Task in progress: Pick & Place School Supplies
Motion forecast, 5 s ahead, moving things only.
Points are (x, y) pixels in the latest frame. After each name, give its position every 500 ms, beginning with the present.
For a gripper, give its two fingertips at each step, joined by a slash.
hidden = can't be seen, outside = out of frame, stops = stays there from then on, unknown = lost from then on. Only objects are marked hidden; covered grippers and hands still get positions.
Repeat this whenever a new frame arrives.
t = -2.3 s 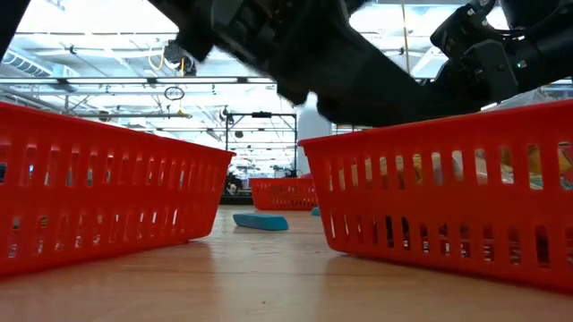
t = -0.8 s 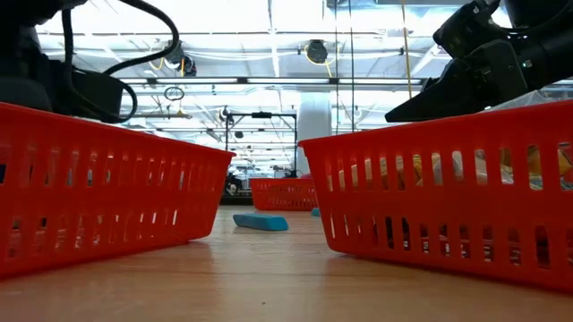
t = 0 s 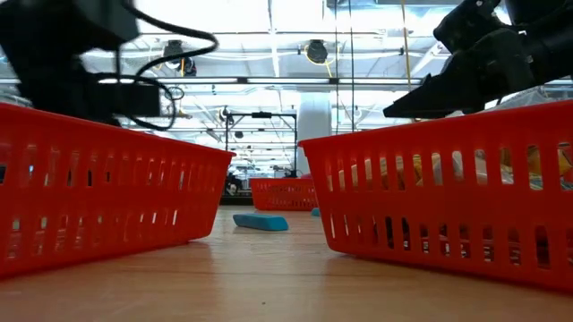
yellow and clear plastic packet: hidden (261, 134) (293, 111) (322, 95) (333, 107) (346, 101) (360, 84) (396, 76) (426, 86) (425, 111) (423, 135)
robot's left gripper: (127, 209)/(126, 212) (258, 144)/(260, 144) (300, 100)/(302, 97) (326, 101)/(329, 98) (343, 111)/(345, 108) (343, 110)/(346, 107) (313, 97)/(318, 88) (290, 106)/(296, 104) (283, 112)/(291, 114) (280, 114)/(288, 117) (279, 115)/(287, 118)
robot's right gripper: (392, 109)/(385, 115) (378, 99)/(373, 108) (353, 98)/(348, 112) (333, 83)/(330, 98) (332, 89)/(329, 97) (337, 91)/(334, 96) (350, 81)/(346, 86) (414, 16)/(403, 28) (394, 75)/(382, 87) (404, 98)/(370, 124) (387, 59)/(368, 79)

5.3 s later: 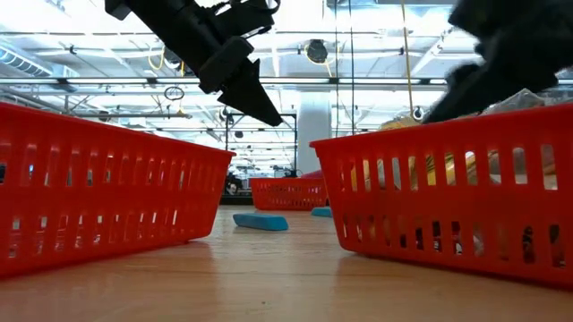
pink stationery packet: hidden hidden hidden hidden hidden hidden (339, 92) (303, 115) (287, 151) (294, 159) (297, 168)
robot's left gripper: (274, 119)/(282, 123) (272, 122)/(279, 127) (271, 123)/(278, 128) (270, 123)/(277, 128) (268, 124)/(275, 130) (246, 87)/(253, 93) (182, 77)/(178, 70) (170, 92)/(168, 84) (171, 98)/(168, 90) stops
robot's right gripper: (439, 118)/(423, 126) (564, 201)/(534, 202) outside (558, 237)/(554, 236) (469, 160)/(468, 160) (366, 112)/(367, 111) (336, 96)/(336, 95) (301, 115)/(302, 115) (287, 153)/(288, 153) (296, 162)/(296, 161) (297, 164)/(297, 163)

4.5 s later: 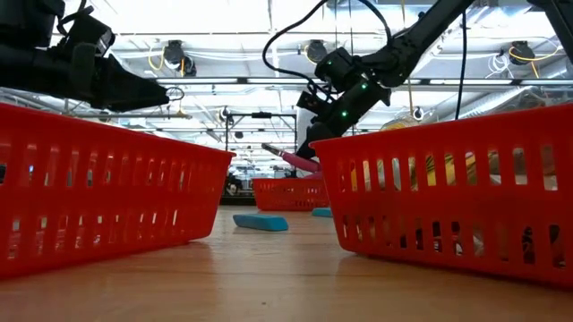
pink stationery packet: (294, 159) (297, 168) (300, 174) stops
blue eraser: (329, 212) (329, 212) (329, 212) (329, 212) (328, 212) (328, 212) (327, 213) (326, 213) (324, 213) (295, 131) (250, 67)
robot's left gripper: (170, 98)/(169, 91) (171, 99)/(170, 92) (171, 100)/(170, 93) (170, 105)/(169, 98) (170, 105)/(168, 97) (170, 104)/(168, 97) (170, 105)/(168, 96) (170, 106)/(167, 97) (170, 106)/(168, 97) (170, 106)/(168, 97) (166, 108)/(152, 88)
robot's right gripper: (296, 162)/(296, 161) (297, 164)/(297, 163) (292, 163)/(293, 160) (306, 135)/(303, 135) (323, 176)/(329, 177) (327, 184)/(334, 188) (326, 218)/(332, 220) (334, 224)/(337, 222) (336, 223)/(336, 222) (296, 137)/(295, 138) (246, 41)/(245, 45)

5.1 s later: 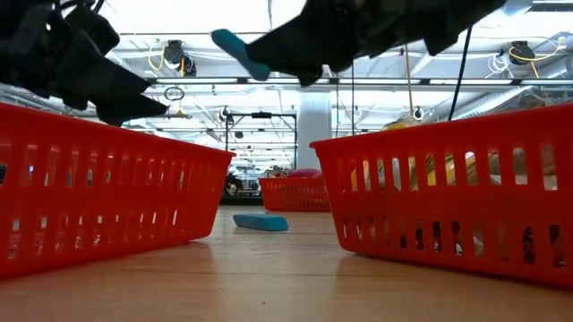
blue eraser: (241, 55) (202, 68) (122, 117) (110, 207) (107, 225) stops
blue eraser: (261, 222) (261, 222) (261, 222) (261, 222) (261, 222) (261, 222) (258, 222) (255, 222) (253, 222) (253, 216) (216, 174)
robot's left gripper: (167, 108)/(150, 86) (200, 97)/(190, 82) (188, 115)/(178, 104) (188, 115)/(179, 105) (188, 115)/(178, 105) (188, 114)/(178, 106) (189, 114)/(178, 106) (186, 114)/(179, 111) (149, 101)/(145, 96) (140, 105)/(136, 101) (139, 105)/(136, 101)
robot's right gripper: (244, 52)/(243, 55) (210, 39)/(207, 45) (138, 117)/(138, 122) (138, 104)/(141, 126) (229, 109)/(230, 124) (261, 175)/(265, 185) (251, 209)/(257, 218) (249, 229)/(256, 231) (256, 245)/(260, 241) (252, 215)/(253, 214) (216, 94)/(217, 96)

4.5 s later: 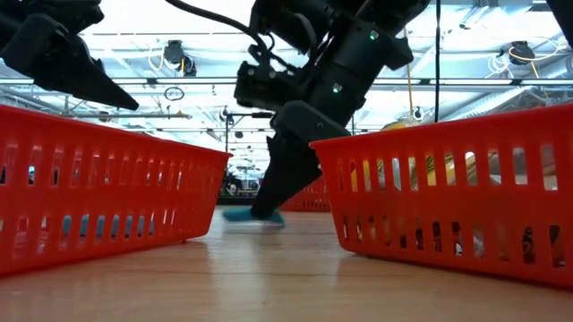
blue eraser: (253, 216) (216, 174) (178, 132) hidden (136, 224) stops
blue eraser: hidden hidden hidden hidden hidden hidden hidden hidden hidden (363, 124) (268, 86)
robot's left gripper: (140, 105)/(136, 101) (139, 105)/(136, 101) (143, 98)/(141, 93) (143, 98)/(142, 92) (167, 94)/(162, 85) (222, 142)/(218, 135) (240, 125)/(238, 116) (239, 128)/(236, 119) (234, 135)/(231, 130) (225, 143)/(224, 142) (197, 125)/(199, 128)
robot's right gripper: (252, 215)/(253, 214) (216, 94)/(217, 96) (163, 107)/(163, 112) (151, 90)/(160, 115) (183, 117)/(193, 118) (307, 56)/(308, 66) (408, 180)/(405, 181) (442, 214)/(438, 214) (436, 237)/(434, 234) (385, 164)/(384, 164) (271, 84)/(271, 88)

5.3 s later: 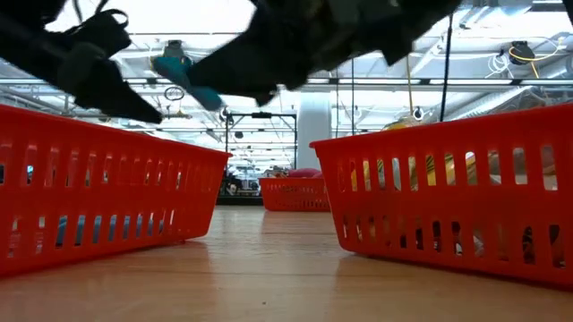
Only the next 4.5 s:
blue eraser: (188, 82) (124, 118) (121, 175) hidden hidden hidden hidden hidden hidden hidden
blue eraser: hidden hidden hidden hidden hidden hidden hidden (329, 205) (324, 213) (321, 218)
robot's left gripper: (166, 119)/(165, 115) (149, 118)/(146, 112) (149, 118)/(146, 113) (147, 121)/(144, 116) (147, 121)/(144, 116) stops
robot's right gripper: (188, 76)/(188, 80) (126, 110)/(127, 115) (127, 127)/(134, 149) (197, 95)/(203, 101) (343, 170)/(337, 169) (376, 207)/(373, 208) (367, 229)/(367, 229) (359, 212)/(359, 212) (315, 125)/(315, 126) (350, 174)/(343, 177)

